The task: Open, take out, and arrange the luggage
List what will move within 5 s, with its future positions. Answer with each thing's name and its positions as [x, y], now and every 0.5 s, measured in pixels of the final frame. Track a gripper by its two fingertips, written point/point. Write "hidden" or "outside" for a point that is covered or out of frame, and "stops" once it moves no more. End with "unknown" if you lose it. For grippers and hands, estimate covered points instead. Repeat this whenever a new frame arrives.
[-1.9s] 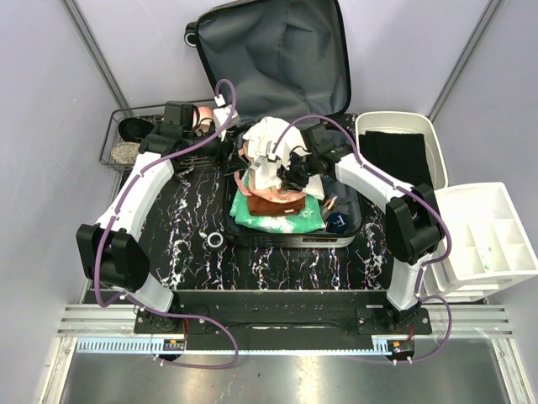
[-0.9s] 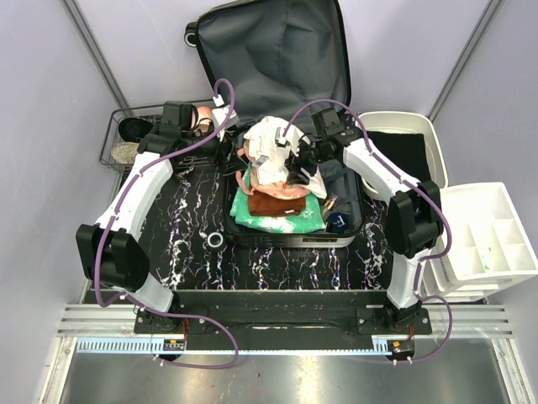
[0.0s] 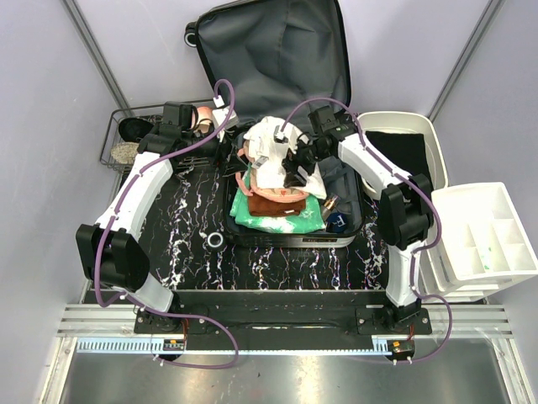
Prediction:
white garment: [281, 156] [281, 154] [298, 137] [352, 107] [393, 102] [396, 123] [394, 137] [395, 144] [397, 151] stops
pink floral fabric piece: [275, 167] [275, 167] [275, 167] [275, 167] [275, 167] [275, 167] [275, 167] [275, 167] [275, 167] [274, 168] [279, 156]
robot's left gripper: [239, 151]/[248, 168] [239, 151]/[248, 168] [239, 151]/[247, 168] [239, 151]/[248, 167] [239, 150]/[248, 166] [239, 152]/[248, 167] [240, 153]/[248, 168] [240, 153]/[248, 168] [232, 152]/[242, 166] [221, 159]/[233, 172] [219, 160]/[231, 173]
robot's right gripper: [286, 187]/[291, 169] [289, 175]/[289, 175] [311, 128]/[311, 128] [359, 80]/[359, 80] [415, 72]/[415, 72] [414, 80]/[414, 80] [395, 150]/[395, 150] [386, 165]/[394, 141] [295, 153]/[309, 135] [264, 168]/[285, 161] [278, 160]/[278, 160]

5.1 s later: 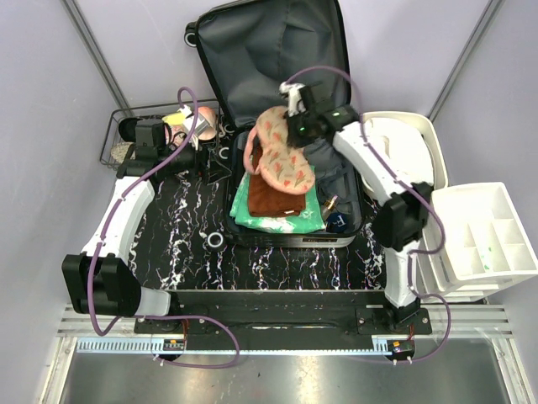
pink floral fabric piece: [281, 151] [381, 136] [397, 143] stops
brown folded towel: [277, 181] [277, 181] [277, 181] [277, 181] [277, 181] [277, 181] [276, 180] [278, 172] [329, 139] [382, 105] [414, 85]
robot's right gripper: [291, 144]/[291, 144] [408, 117]/[408, 117] [405, 133]/[405, 133] [385, 131]/[408, 121] [278, 202]/[283, 180] [273, 222]/[275, 200] [277, 212]/[278, 201] [284, 182]/[284, 182] [328, 109]/[328, 109] [402, 63]/[402, 63] [434, 46]/[434, 46]

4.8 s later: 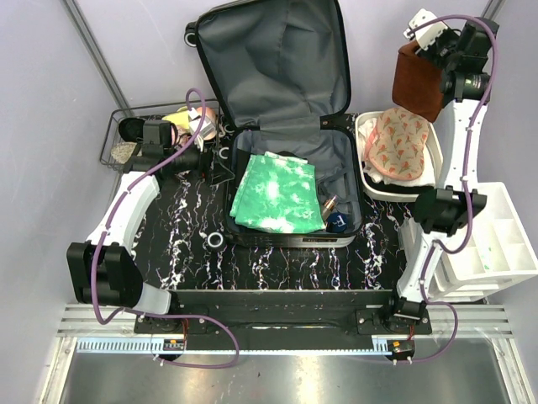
brown folded towel: [418, 82] [407, 92] [396, 108] [390, 133] [392, 152] stops
green tie-dye garment: [277, 194] [277, 194] [277, 194] [277, 194] [277, 194] [277, 194] [278, 194] [280, 192] [281, 187] [279, 181] [296, 164]
robot's left gripper: [224, 164]/[234, 176] [224, 163]/[235, 174] [224, 160]/[235, 171] [224, 160]/[235, 170] [224, 161]/[235, 171] [232, 170]/[243, 183] [257, 200]/[255, 218] [258, 216]/[256, 223] [264, 197]/[264, 197] [264, 190]/[264, 190] [261, 175]/[263, 186]
robot's right gripper: [437, 36]/[437, 36] [431, 42]/[431, 42] [414, 94]/[414, 94] [411, 125]/[411, 125] [405, 182]/[406, 152] [333, 172]/[341, 153] [315, 192]/[326, 178] [322, 190]/[337, 171] [306, 194]/[317, 167] [283, 213]/[286, 183] [287, 187]/[288, 184]

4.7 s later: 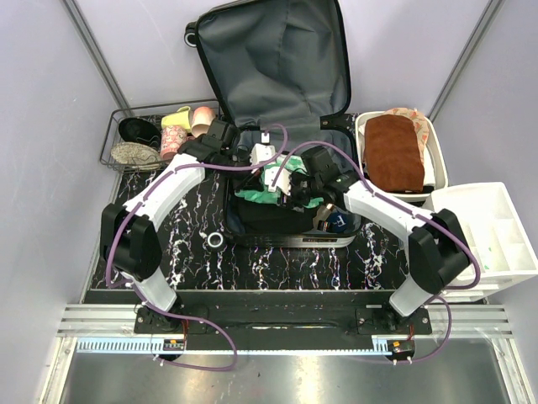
green tie-dye garment: [279, 181] [311, 149] [373, 99] [394, 87] [386, 119] [388, 134] [396, 148] [397, 149] [397, 150] [400, 150] [404, 149]
robot's left gripper: [263, 189]/[263, 189] [247, 151]/[258, 173] [243, 141]/[255, 162] [245, 146]/[257, 164] [245, 146]/[257, 165] [245, 147]/[257, 165] [245, 154]/[256, 172] [244, 154]/[255, 173] [238, 160]/[251, 178] [276, 190]/[278, 213] [275, 206]/[275, 214]
robot's right gripper: [283, 206]/[284, 188] [307, 159]/[308, 156] [395, 86]/[397, 82] [416, 64]/[418, 60] [399, 123]/[400, 120] [401, 157]/[404, 130] [402, 157]/[403, 125] [361, 158]/[367, 144] [386, 179]/[396, 164] [362, 157]/[379, 142] [349, 182]/[367, 166]

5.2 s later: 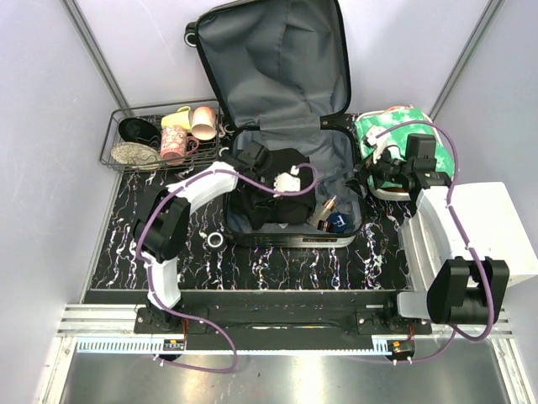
plain black garment: [276, 187] [274, 184] [272, 182] [268, 179] [265, 175] [266, 174] [266, 173] [266, 173] [267, 174] [268, 173] [296, 144]
robot's left gripper: [274, 205]/[274, 208] [272, 193]/[272, 195] [272, 193]/[272, 195] [260, 176]/[262, 190] [247, 169]/[253, 190] [259, 177]/[260, 201] [255, 182]/[255, 182] [257, 182]/[257, 183] [258, 181]/[258, 182] [258, 181]/[258, 182] [247, 153]/[254, 173]
robot's right gripper: [343, 184]/[359, 164] [315, 212]/[320, 183] [294, 204]/[296, 175] [284, 179]/[284, 179] [288, 170]/[288, 170] [288, 170]/[288, 170] [288, 185]/[292, 167] [283, 187]/[286, 162] [271, 193]/[272, 166] [273, 181]/[273, 180] [302, 134]/[302, 133]

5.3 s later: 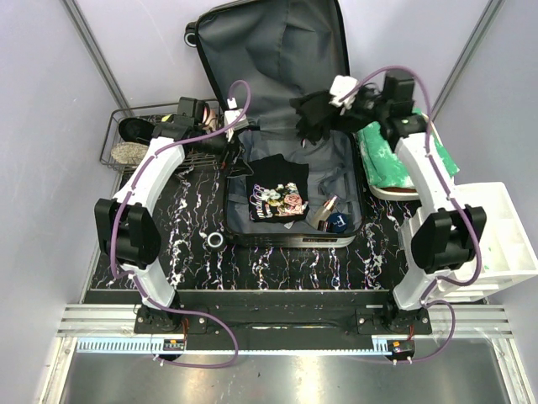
plain black garment: [324, 115] [367, 118] [394, 127] [395, 145] stops
robot's left gripper: [246, 152]/[253, 172] [247, 153]/[254, 172] [245, 156]/[253, 175] [246, 160]/[255, 180] [262, 183]/[264, 206] [238, 161]/[249, 179] [230, 162]/[243, 180] [230, 163]/[242, 181] [233, 157]/[245, 175] [234, 157]/[246, 174] [230, 162]/[242, 178]
robot's right gripper: [337, 96]/[338, 94] [413, 64]/[414, 63] [393, 143]/[395, 131] [402, 167]/[403, 137] [371, 164]/[375, 133] [290, 202]/[289, 178] [280, 223]/[275, 200] [279, 210]/[277, 201] [301, 138]/[301, 138] [293, 178]/[292, 148] [281, 224]/[276, 201]

